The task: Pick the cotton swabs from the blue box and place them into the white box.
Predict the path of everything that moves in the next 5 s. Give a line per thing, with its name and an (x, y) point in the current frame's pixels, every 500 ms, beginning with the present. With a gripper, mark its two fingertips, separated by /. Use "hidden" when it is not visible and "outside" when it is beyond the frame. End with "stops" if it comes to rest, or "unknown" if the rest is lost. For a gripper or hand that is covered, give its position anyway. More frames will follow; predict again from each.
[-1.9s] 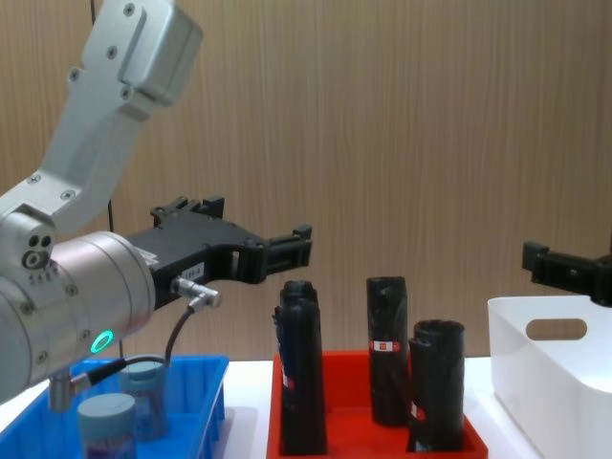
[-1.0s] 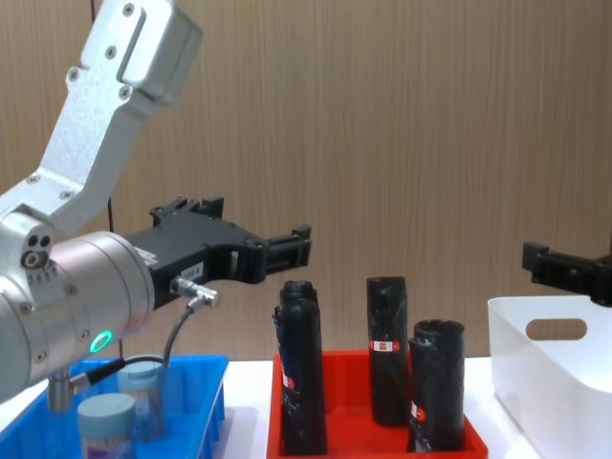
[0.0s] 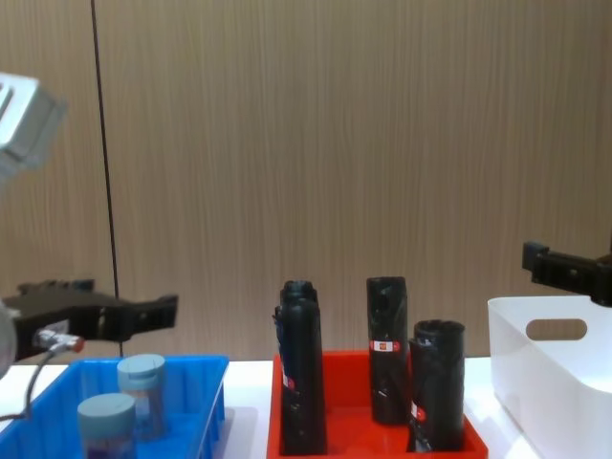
cotton swab jar with blue lid: (108, 441) (108, 441) (108, 441) (108, 441) (109, 441) (110, 441) (127, 402) (144, 364) (161, 325) (215, 293) (264, 270)
left gripper: (171, 312)/(88, 292) (137, 355)/(54, 342) (123, 386)/(44, 377) (127, 404)/(84, 399) (135, 413)/(92, 407) (135, 414)/(93, 408) (151, 376)/(109, 367) (167, 339)/(125, 326) (183, 301)/(142, 285) (226, 264)/(188, 250) (262, 233)/(229, 226)

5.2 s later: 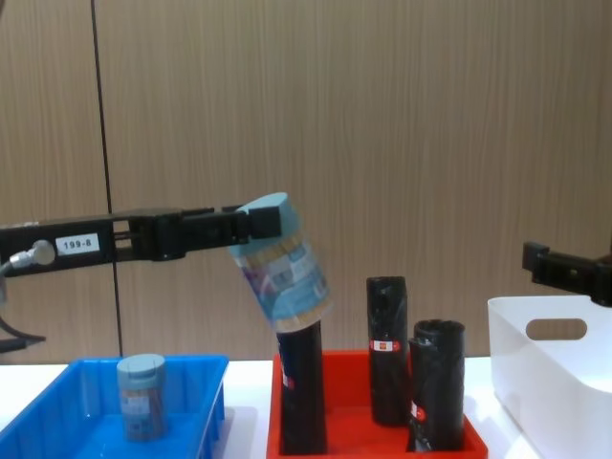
cotton swab jar with blue lid: (281, 263) (288, 271) (287, 273) (287, 274) (287, 274) (287, 274) (287, 274) (287, 274) (287, 274) (284, 276) (274, 279)
left gripper: (274, 222)/(245, 219) (278, 227)/(251, 227) (278, 229)/(250, 229) stops
right gripper: (529, 256)/(610, 243) (529, 256)/(610, 243) (513, 264)/(593, 246) (487, 276)/(562, 252) (438, 294)/(499, 260) (384, 308)/(439, 270) (341, 311)/(394, 269) (300, 311)/(353, 268) (268, 315)/(319, 272) (251, 321)/(301, 277) (251, 317)/(297, 280)

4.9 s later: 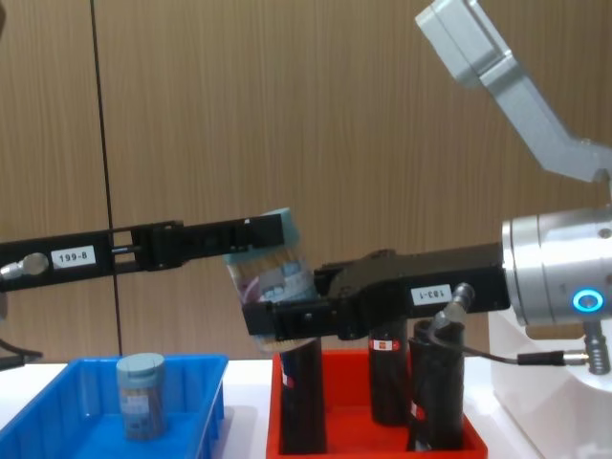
cotton swab jar with blue lid: (273, 280) (279, 273) (342, 239) (433, 217) (510, 235) (586, 253) hidden hidden hidden hidden hidden
left gripper: (277, 229)/(250, 230) (279, 229)/(243, 233) (279, 229)/(243, 235) (279, 229)/(243, 235) (279, 229)/(243, 235) (279, 229)/(243, 235) (279, 229)/(243, 235) (279, 230)/(243, 235) (295, 251)/(250, 247) (304, 262)/(248, 249) (311, 268)/(245, 248)
right gripper: (250, 318)/(295, 281) (256, 310)/(302, 275) (323, 271)/(365, 247) (410, 244)/(454, 228) (485, 260)/(530, 246) (560, 275)/(606, 265) (579, 313)/(610, 304) (583, 319)/(610, 310) (571, 317)/(610, 306) (558, 301)/(610, 288) (544, 281)/(610, 268)

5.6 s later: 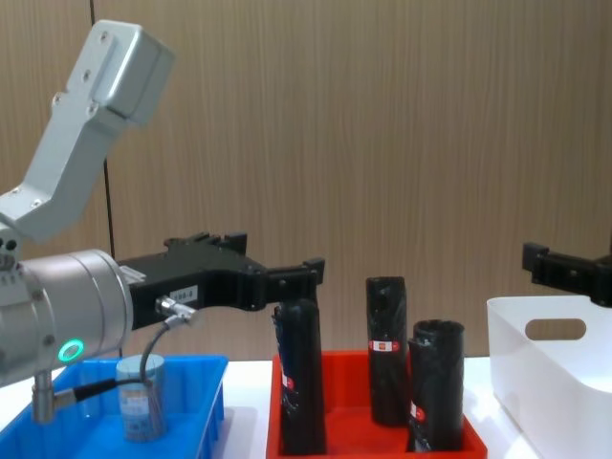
black garbage bag roll: (437, 390) (437, 390) (437, 390) (437, 390) (437, 390) (437, 390) (437, 390) (437, 390) (433, 380) (441, 341) (484, 265)
left gripper: (318, 276)/(240, 247) (312, 259)/(228, 227) (307, 246)/(219, 211) stops
right gripper: (529, 257)/(610, 243) (529, 257)/(610, 243) (528, 257)/(610, 244) (514, 274)/(597, 258) (481, 306)/(557, 286) (442, 336)/(514, 313) (415, 351)/(484, 329) (406, 352)/(463, 334) (405, 332)/(453, 318) (418, 279)/(462, 269) (469, 194)/(509, 186)

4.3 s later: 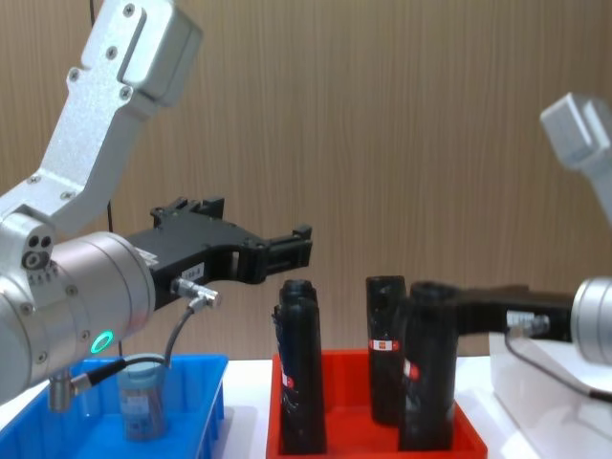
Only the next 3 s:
black garbage bag roll: (429, 368) (464, 288) (536, 223) (587, 236) (607, 291) (610, 373) (604, 372)
right gripper: (404, 310)/(449, 298) (447, 218)/(488, 210) (521, 154)/(562, 147) (570, 171)/(607, 164) (592, 225)/(610, 218) (596, 251)/(610, 243) (595, 253)/(610, 244)

